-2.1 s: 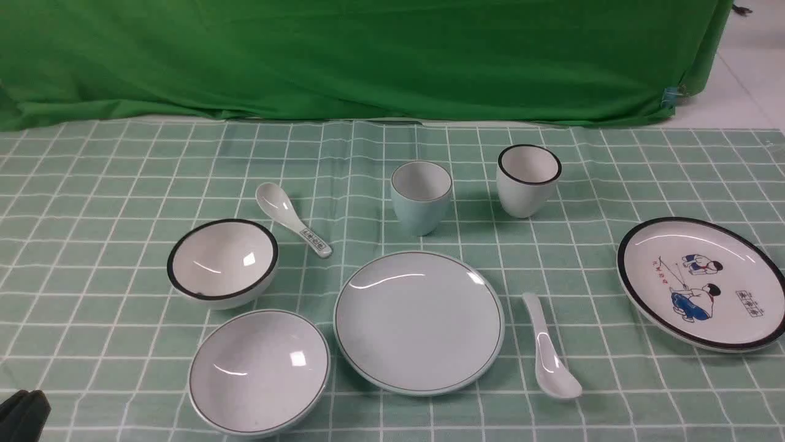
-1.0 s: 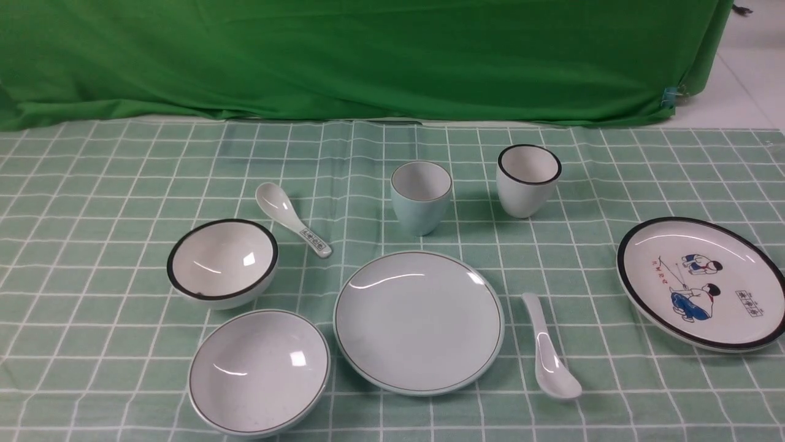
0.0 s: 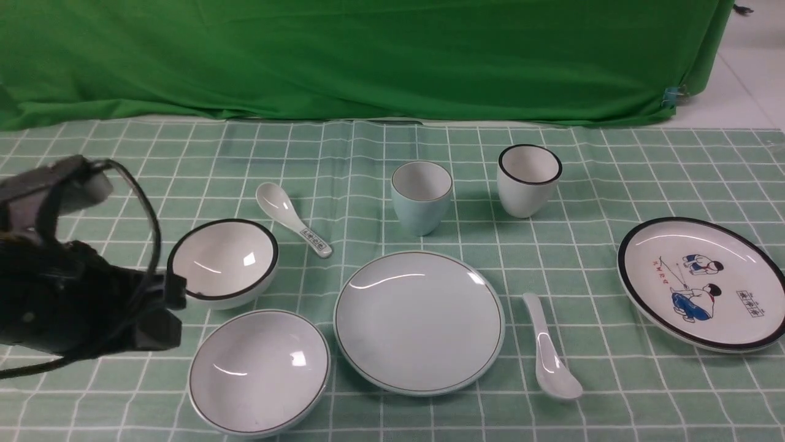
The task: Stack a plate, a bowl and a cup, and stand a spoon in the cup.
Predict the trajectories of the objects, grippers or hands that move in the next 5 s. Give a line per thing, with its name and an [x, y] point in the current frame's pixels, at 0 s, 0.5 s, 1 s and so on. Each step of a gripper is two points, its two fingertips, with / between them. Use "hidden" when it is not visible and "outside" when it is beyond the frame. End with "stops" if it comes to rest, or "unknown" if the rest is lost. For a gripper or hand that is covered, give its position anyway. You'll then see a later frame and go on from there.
pale blue shallow bowl: [259, 373] [259, 373] [260, 370] [335, 328] [410, 294] [412, 304] stops
pale blue cup: [421, 198] [421, 198] [421, 198] [421, 198] [421, 198] [421, 198] [420, 208] [417, 235] [414, 263] [411, 280] [410, 283]
robot's left gripper: [168, 328]/[169, 328] [184, 349]/[199, 350] [194, 375]/[216, 374] [279, 292]/[281, 292] [361, 294]/[364, 294] [355, 246]/[394, 246] [382, 173]/[420, 173] [388, 186]/[390, 186] [381, 178]/[384, 178] [374, 271]/[376, 271] [370, 264]/[394, 270]
robot's right gripper: outside outside outside outside outside outside outside outside outside outside [762, 314]/[780, 310]

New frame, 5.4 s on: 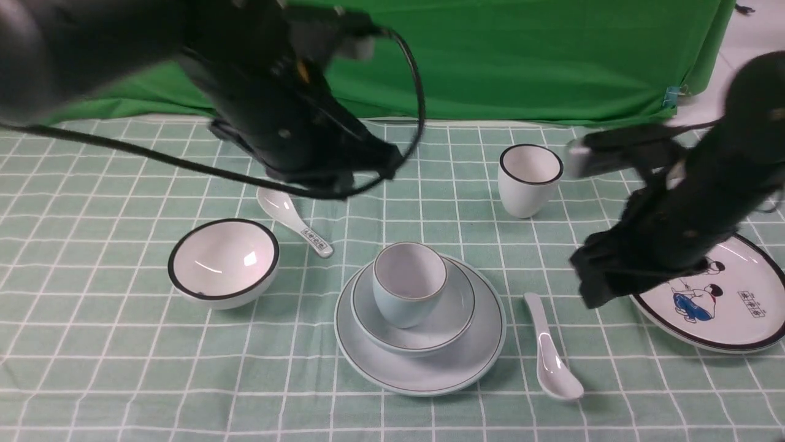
plain white ceramic spoon: [549, 349] [554, 350] [489, 273] [422, 202] [410, 233] [405, 243] stops
robot's left gripper: [336, 188]/[342, 190] [187, 203]/[188, 203] [170, 207]/[171, 208] [163, 203]/[165, 203] [162, 202]/[163, 202] [162, 202]/[164, 202] [195, 173]/[196, 173] [90, 271]/[91, 271] [69, 273]/[70, 274] outside [16, 399]/[17, 399]
robot's right gripper: [586, 296]/[628, 283] [522, 322]/[558, 311] [509, 191]/[523, 187] [404, 152]/[420, 146] [391, 190]/[409, 181] [490, 222]/[510, 208] outside outside outside outside outside

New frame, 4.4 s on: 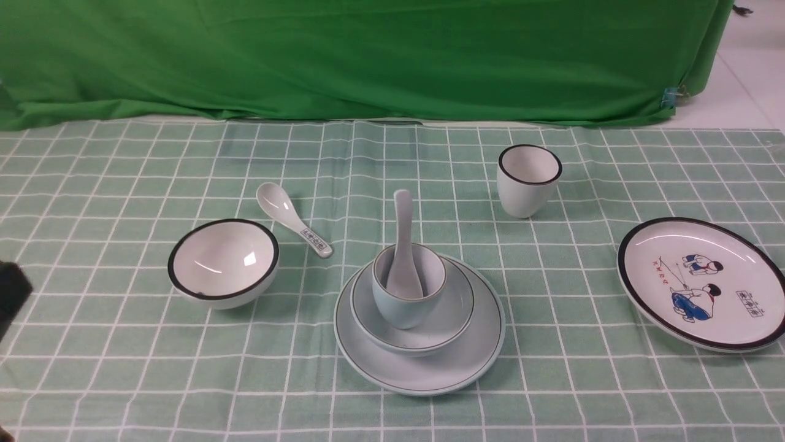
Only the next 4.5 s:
robot's left gripper: [9, 277]/[10, 278] [10, 393]/[12, 393] [16, 399]/[18, 399] stops

